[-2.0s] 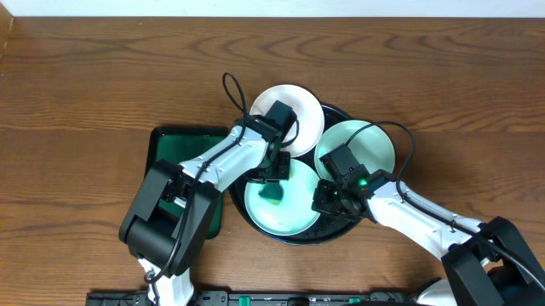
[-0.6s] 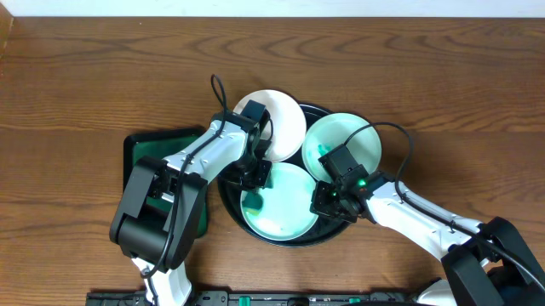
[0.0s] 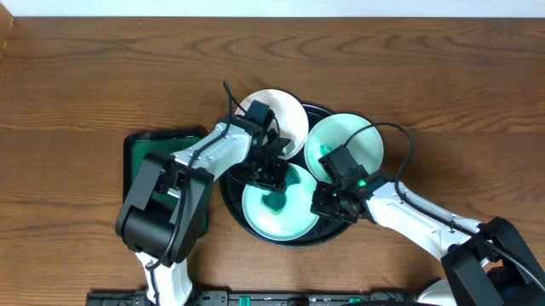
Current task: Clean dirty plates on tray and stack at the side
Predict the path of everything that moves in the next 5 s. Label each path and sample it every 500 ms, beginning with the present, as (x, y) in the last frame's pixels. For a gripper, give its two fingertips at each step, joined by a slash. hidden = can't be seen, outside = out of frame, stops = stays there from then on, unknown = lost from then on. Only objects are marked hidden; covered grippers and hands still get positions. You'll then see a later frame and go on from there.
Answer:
green and yellow sponge: (279, 190) (274, 183) (255, 190) (274, 189) (288, 198) (291, 200) (276, 189) (247, 179) (196, 176) (161, 180) (167, 187)
mint green plate: (344, 150) (346, 151) (346, 151) (352, 153) stops
white plate: (272, 125) (274, 124) (274, 124) (279, 123) stops
round black tray: (295, 174) (296, 173) (296, 173) (302, 173) stops
robot's left gripper: (281, 189)/(283, 189) (269, 175)/(271, 175) (251, 186)/(254, 186) (277, 187)/(279, 188) (302, 191)/(304, 191) (293, 206)/(295, 206) (275, 183)/(277, 183) (244, 161)/(247, 161) (181, 161)/(184, 160) (157, 180)/(159, 179) (165, 196)/(185, 186)

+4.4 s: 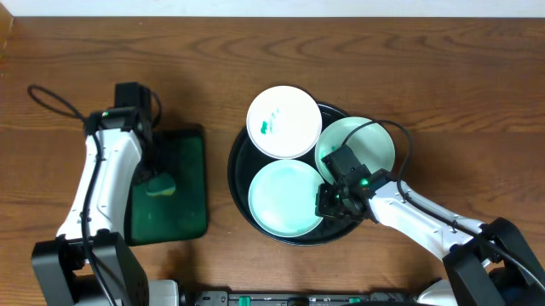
green and yellow sponge: (159, 178) (165, 185) (171, 192) (176, 197) stops
mint green plate: (287, 198) (286, 197) (285, 197) (286, 193) (297, 171) (309, 164) (317, 160) (322, 156) stops
robot's left gripper: (152, 172)/(154, 171) (165, 195)/(183, 187) (163, 197)/(188, 185) stops
robot's right gripper: (323, 210)/(323, 210) (323, 210)/(323, 210) (320, 201)/(320, 201) (323, 190)/(323, 190) (333, 160)/(333, 160) (346, 151)/(346, 151) (339, 148)/(339, 148) (346, 141)/(346, 141) (339, 138)/(339, 138) stops

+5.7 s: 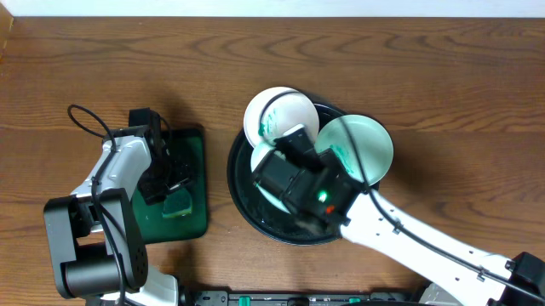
mint green plate: (291, 173) (315, 131) (435, 112) (449, 135) (452, 139) stops
mint green plate: (353, 151) (353, 151) (353, 151) (353, 151) (353, 151) (353, 151) (353, 151) (353, 151) (352, 151) (347, 147) (342, 143)
white plate: (281, 123) (281, 123) (281, 123) (281, 123) (281, 123) (281, 123) (281, 123) (281, 123) (280, 124) (272, 126) (265, 129)
robot's right gripper: (320, 161)/(320, 161) (357, 135)/(357, 135) (473, 136)/(473, 136) (485, 160)/(485, 160) (480, 160)/(484, 165) (486, 150)/(496, 162) (488, 105)/(511, 122) (397, 144)/(425, 155) (386, 141)/(406, 147) (378, 140)/(391, 143) (376, 143)/(376, 143)

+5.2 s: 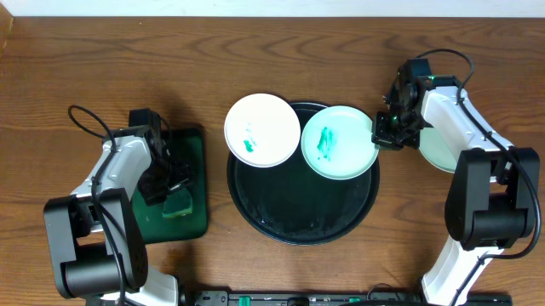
green and yellow sponge: (176, 197) (176, 197) (176, 197) (177, 195) (182, 191) (215, 178) (287, 180) (326, 192) (324, 194) (321, 195) (303, 184)
mint green plate: (340, 142) (329, 163) (324, 182) (322, 187) (322, 189) (322, 189) (322, 189) (322, 189) (316, 188) (309, 187) (307, 187)
white plate: (262, 130) (262, 130) (262, 130) (263, 130) (263, 129) (263, 129) (263, 129) (262, 129) (255, 129) (248, 128) (247, 128)
round black tray: (302, 173) (302, 173) (302, 173) (302, 173) (302, 173) (302, 173) (302, 173) (301, 172) (295, 172) (289, 171) (288, 171)
robot's left gripper: (164, 198)/(191, 185) (164, 198)/(191, 185) (165, 198)/(190, 185) (175, 193)/(180, 190) (175, 193)/(178, 192) (216, 176)/(218, 176) (291, 186)/(293, 186) (337, 198)/(339, 198) (339, 202)/(341, 202) (318, 200)/(320, 200) (292, 180)/(294, 180)
robot's right gripper: (377, 147)/(377, 147) (370, 163)/(370, 163) (361, 186)/(361, 186) (357, 193)/(357, 193) (357, 192)/(357, 192) (357, 192)/(357, 192) (357, 192)/(357, 192) (356, 192)/(356, 192) (350, 188)/(350, 188) (342, 189)/(342, 189) (342, 189)/(342, 189)

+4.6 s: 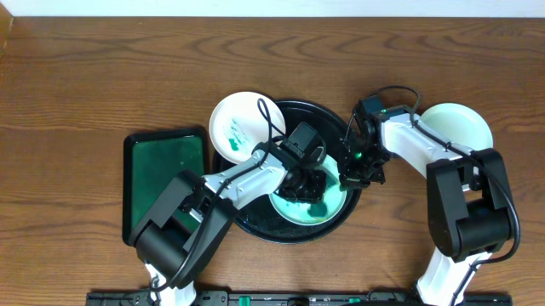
green and yellow sponge: (320, 196) (299, 184) (294, 186) (303, 188) (298, 178) (296, 172) (302, 177) (308, 181) (304, 182) (285, 181) (285, 177)
white plate: (247, 128) (247, 128) (247, 128) (247, 128) (249, 126) (250, 125) (251, 125) (251, 125) (251, 125) (252, 124) (256, 120)
robot's left gripper: (316, 198)/(318, 198) (285, 177)/(288, 177) (285, 183)/(287, 184) (318, 199)/(320, 200) (311, 187)/(313, 188) (282, 168)/(285, 168) (280, 178)/(282, 178) (314, 181)/(316, 181) (290, 185)/(293, 185) (281, 175)/(283, 175) (298, 158)/(300, 158)

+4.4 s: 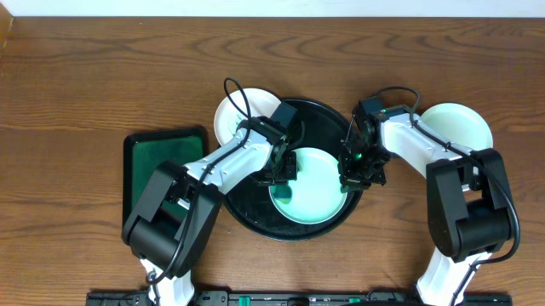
green and yellow sponge: (285, 182) (285, 178) (285, 174) (289, 173) (305, 183) (303, 184) (257, 174) (196, 170) (164, 169) (169, 173) (171, 173)
mint green plate: (308, 185) (308, 183) (308, 182) (308, 181) (307, 182) (307, 182) (307, 182) (307, 182) (307, 182) (309, 181) (316, 174)
white plate: (251, 125) (255, 121) (259, 116) (261, 114) (258, 117) (258, 117) (258, 117) (258, 117) (258, 117) (254, 120) (248, 124)
robot's left gripper: (279, 179)/(281, 179) (294, 160)/(296, 160) (297, 160)/(299, 160) (279, 175)/(282, 175) (313, 192)/(315, 192) (304, 185)/(306, 185) (253, 173)/(255, 174) (182, 164)/(184, 163) (157, 167)/(159, 166) (164, 172)/(166, 171) (165, 172)/(167, 171)
robot's right gripper: (344, 191)/(344, 191) (344, 191)/(344, 191) (344, 191)/(344, 191) (343, 191)/(343, 191) (343, 191)/(343, 191) (343, 191)/(343, 191) (343, 191)/(343, 191) (343, 191)/(343, 191) (343, 190)/(343, 190) (343, 186)/(343, 186) (356, 163)/(356, 163)

